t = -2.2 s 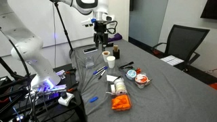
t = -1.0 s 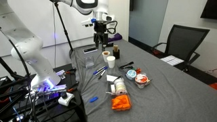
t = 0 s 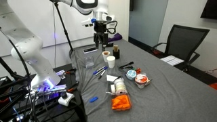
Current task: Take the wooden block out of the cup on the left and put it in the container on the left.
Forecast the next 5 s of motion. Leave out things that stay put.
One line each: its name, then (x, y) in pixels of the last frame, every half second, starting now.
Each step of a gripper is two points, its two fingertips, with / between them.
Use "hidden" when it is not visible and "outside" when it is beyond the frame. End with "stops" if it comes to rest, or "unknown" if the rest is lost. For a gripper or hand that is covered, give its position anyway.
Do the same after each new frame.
gripper: (104, 51)/(97, 49) (104, 50)/(98, 49) (100, 50)/(98, 47) (99, 49)/(99, 45) (102, 49)/(102, 44) (102, 49)/(102, 44) (102, 50)/(103, 46) (104, 53)/(105, 49) (104, 55)/(106, 50) (106, 54)/(107, 52) (106, 54)/(107, 52)

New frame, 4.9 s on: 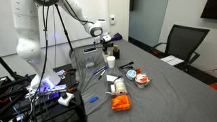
wooden block: (106, 57) (107, 55) (106, 51) (105, 46) (99, 48) (94, 51) (88, 53) (89, 57) (89, 60) stops
gripper: (106, 54)/(106, 52) (106, 53)/(107, 51) (106, 49)/(106, 48) (104, 43)/(105, 42) (98, 42)/(99, 41) (92, 45)/(93, 44) (89, 49)/(90, 49) (89, 53)/(90, 52) (90, 56)/(90, 55) stops

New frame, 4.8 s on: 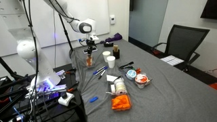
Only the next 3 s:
gripper: (90, 57)/(90, 56) (90, 56)/(90, 55) (89, 57)/(90, 55) (88, 56)/(90, 54) (89, 56)/(90, 53) (90, 56)/(92, 54) (92, 55)/(94, 52)

